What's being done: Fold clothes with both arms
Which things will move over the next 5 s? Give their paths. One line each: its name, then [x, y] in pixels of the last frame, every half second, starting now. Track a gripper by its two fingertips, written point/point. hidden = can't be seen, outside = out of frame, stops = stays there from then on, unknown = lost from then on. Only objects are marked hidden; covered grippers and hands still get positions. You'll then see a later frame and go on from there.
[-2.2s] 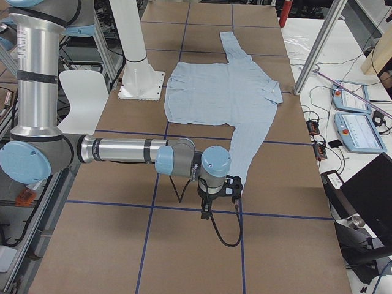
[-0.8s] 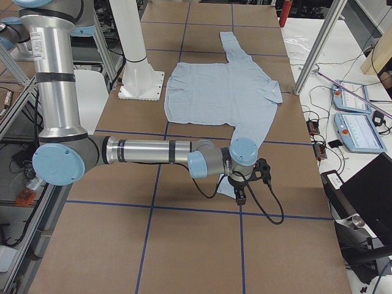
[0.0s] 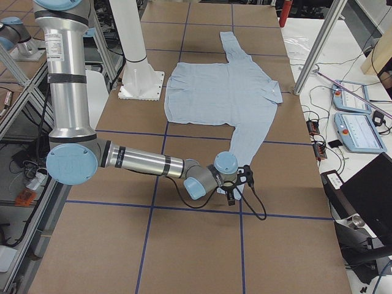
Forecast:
light blue shirt: [228, 102] [228, 102] [228, 101] [228, 100] [227, 97] [225, 93] stops
robot's left gripper: outside outside outside outside outside outside outside outside outside outside [231, 11]/[230, 16]
robot's right gripper: [225, 182]/[229, 199] [223, 180]/[226, 196] [224, 186]/[225, 190] [230, 173]/[230, 174] [248, 120]/[248, 120] [249, 74]/[249, 74] [244, 67]/[244, 67] [239, 68]/[239, 68] [234, 65]/[236, 68] [232, 59]/[236, 69] [233, 57]/[235, 67]

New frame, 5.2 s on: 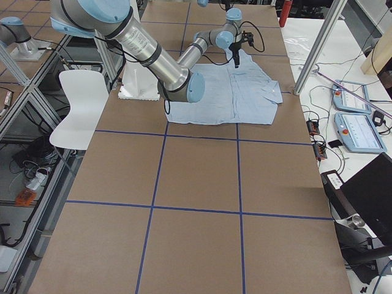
robot's left gripper: [229, 18]/[229, 23] [228, 26]/[229, 31] [228, 29]/[229, 34] [228, 30]/[228, 34] [228, 32]/[228, 32] [229, 32]/[229, 32] [231, 30]/[231, 30] [239, 32]/[239, 32] [239, 41]/[239, 41] [245, 47]/[245, 47] [244, 56]/[244, 56]
robot's right gripper: [235, 60]/[238, 70] [239, 70]/[243, 81] [241, 74]/[245, 85] [240, 74]/[244, 85] [239, 77]/[243, 88] [239, 78]/[243, 89] [241, 85]/[244, 96] [244, 104]/[248, 116] [246, 120]/[251, 134] [246, 123]/[250, 137] [245, 125]/[249, 139]

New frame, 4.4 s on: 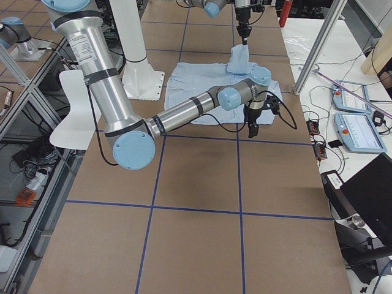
robot's left gripper: [244, 45]/[244, 45] [245, 52]/[245, 52] [244, 69]/[245, 69] [242, 83]/[242, 83] [233, 93]/[236, 93] [230, 85]/[236, 86] [215, 59]/[219, 61] [205, 43]/[207, 46] stops
robot's right gripper: [246, 122]/[250, 136] [245, 124]/[249, 139] [244, 126]/[248, 140] [244, 125]/[248, 140] [243, 123]/[247, 138] [237, 113]/[240, 128] [212, 100]/[212, 113] [189, 106]/[188, 119] [180, 116]/[178, 128] [177, 119]/[176, 127] [174, 120]/[173, 125]

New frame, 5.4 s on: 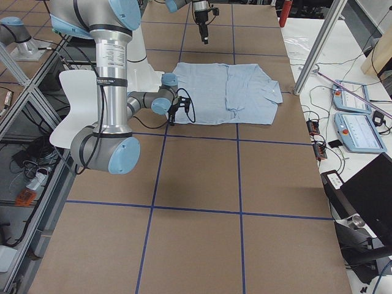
robot's left gripper: [204, 42]/[206, 45] [204, 43]/[206, 45] [200, 45]/[203, 49] [183, 56]/[185, 61] [181, 59]/[182, 65] [181, 61]/[182, 66] [181, 62]/[182, 66] [181, 64]/[181, 66] [181, 65]/[181, 65] [184, 62]/[184, 62] [186, 59]/[186, 60]
robot's right gripper: [173, 121]/[172, 125] [172, 121]/[172, 121] [173, 116]/[173, 116] [177, 112]/[177, 112] [178, 110]/[178, 110] [179, 111]/[179, 111] [180, 111]/[180, 111] [180, 111]/[180, 111] [182, 111]/[182, 111] [186, 110]/[186, 110] [186, 110]/[186, 110]

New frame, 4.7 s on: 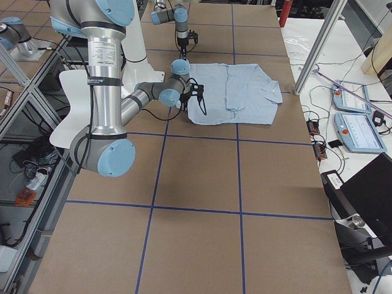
light blue shirt: [228, 94] [229, 93] [232, 93] [237, 92] [242, 92] [246, 92] [248, 92] stops
robot's left gripper: [184, 61]/[184, 61] [186, 59]/[186, 59] [190, 54]/[190, 54] [203, 45]/[203, 45] [218, 43]/[218, 43] [238, 46]/[238, 46] [251, 51]/[251, 51] [257, 54]/[257, 54] [259, 52]/[259, 52] [258, 52]/[260, 53] [256, 48]/[261, 52]
robot's right gripper: [186, 110]/[186, 110] [186, 109]/[186, 109] [194, 106]/[194, 106] [213, 100]/[213, 100] [235, 98]/[235, 98] [248, 100]/[248, 100] [255, 103]/[255, 103] [263, 104]/[263, 104] [266, 107]/[266, 107] [267, 108]/[267, 108] [268, 106]/[267, 111]

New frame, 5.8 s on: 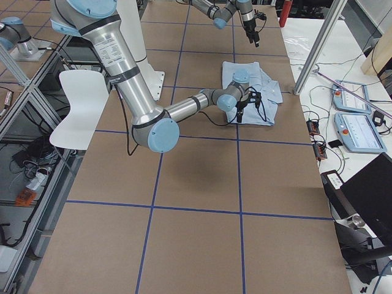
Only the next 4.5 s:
light blue shirt: [251, 94] [251, 94] [250, 95] [247, 97] [243, 100] [219, 107] [193, 115] [185, 118] stops
robot's left gripper: [252, 44]/[257, 47] [251, 44]/[256, 47] [251, 43]/[256, 47] [251, 43]/[257, 46] [249, 39]/[254, 42] [246, 36]/[251, 39] [243, 39]/[249, 41] [229, 50]/[234, 54] [209, 67]/[214, 72] [203, 77]/[207, 83]
robot's right gripper: [242, 109]/[240, 122] [234, 112]/[233, 124] [232, 116]/[232, 121] [228, 115]/[228, 115] [210, 119]/[210, 119] [171, 114]/[171, 114] [138, 106]/[138, 106] [166, 85]/[168, 97] [190, 79]/[192, 94] [195, 78]/[196, 93]

